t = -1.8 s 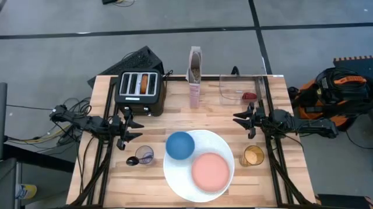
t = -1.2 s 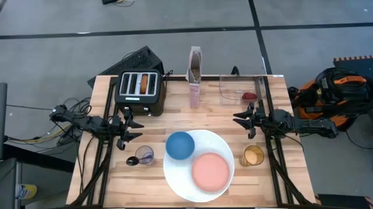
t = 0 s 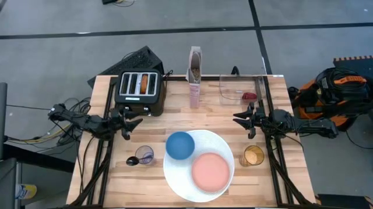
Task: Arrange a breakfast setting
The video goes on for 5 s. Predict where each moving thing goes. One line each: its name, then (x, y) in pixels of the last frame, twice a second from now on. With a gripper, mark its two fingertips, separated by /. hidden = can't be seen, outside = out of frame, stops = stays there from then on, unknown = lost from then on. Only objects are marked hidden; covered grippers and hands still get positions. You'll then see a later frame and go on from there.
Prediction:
robot's left gripper: (141, 112)/(142, 118) (134, 91)/(142, 97) (142, 77)/(151, 81) (143, 76)/(152, 77) (142, 81)/(151, 81) (141, 82)/(150, 83) (141, 82)/(148, 82) (144, 82)/(147, 83) (145, 82)/(146, 82) (145, 78)/(145, 78) (143, 72)/(143, 72)

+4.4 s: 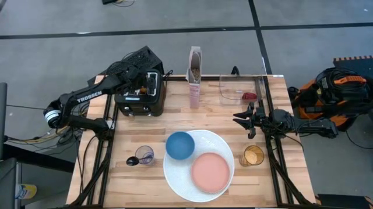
bagel half: (143, 83) (142, 77) (156, 83) (170, 98) (185, 126) (197, 149) (206, 161) stops
robot's left gripper: (145, 79)/(145, 79) (143, 73)/(143, 73) (154, 77)/(155, 77) (168, 98)/(168, 98) (184, 127)/(185, 128) (195, 153)/(195, 153) (205, 166)/(205, 167) stops

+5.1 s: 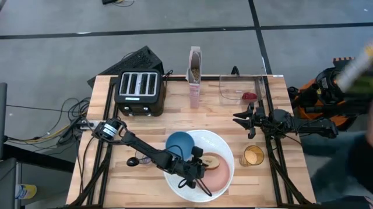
pink cereal bag: (195, 78) (195, 78) (195, 78) (195, 78) (195, 78) (195, 78) (195, 78) (195, 77) (196, 74) (198, 71) (199, 70)
robot's left gripper: (208, 165)/(207, 168) (207, 165)/(206, 172) (207, 163)/(206, 175) (210, 143)/(215, 156) (200, 108)/(212, 120) (190, 96)/(204, 103) (187, 98)/(201, 103) (187, 97)/(200, 101) (188, 89)/(200, 93) (190, 90)/(202, 94) (190, 86)/(201, 89)

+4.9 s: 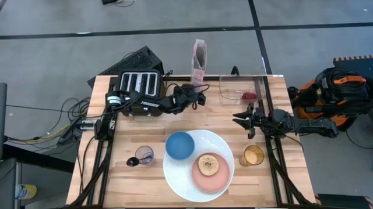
pink cereal bag: (198, 70) (201, 70) (204, 70) (206, 70) (205, 71) (199, 77) (195, 85) (190, 93) (184, 98) (177, 98) (170, 101)
robot's left gripper: (189, 86)/(201, 90) (192, 86)/(199, 88) (195, 86)/(200, 89) (194, 85)/(199, 89) (185, 82)/(190, 88) (177, 80)/(180, 87) (173, 79)/(174, 86) (170, 81)/(168, 89) (166, 82)/(163, 89) (164, 79)/(160, 86) (162, 81)/(157, 86)

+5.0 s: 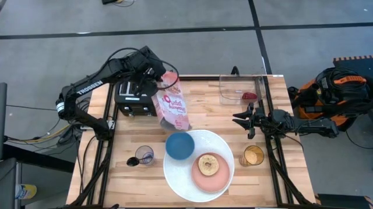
pink cereal bag: (170, 101) (169, 105) (169, 108) (169, 110) (168, 110) (168, 110) (168, 110) (168, 110) (168, 111) (169, 112) (169, 115)
robot's left gripper: (162, 81)/(157, 86) (163, 85)/(157, 89) (164, 88)/(158, 92) (165, 91)/(159, 94) (165, 92)/(159, 95) (165, 93)/(159, 96) (165, 93)/(159, 95) (165, 92)/(159, 95) (165, 93)/(159, 96) (165, 96)/(159, 99) (164, 97)/(158, 101)

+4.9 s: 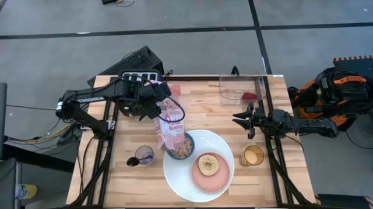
pink cereal bag: (169, 115) (169, 117) (178, 111) (186, 105) (197, 83) (207, 61) (196, 55) (185, 58) (190, 70) (191, 75) (192, 79)
robot's left gripper: (164, 97)/(158, 100) (163, 97)/(157, 101) (162, 95)/(157, 100) (173, 87)/(170, 94) (188, 76)/(188, 84) (189, 66)/(192, 73) (183, 62)/(189, 66) (179, 74)/(185, 76) (187, 87)/(192, 89) (189, 94)/(194, 95) (187, 94)/(195, 96)

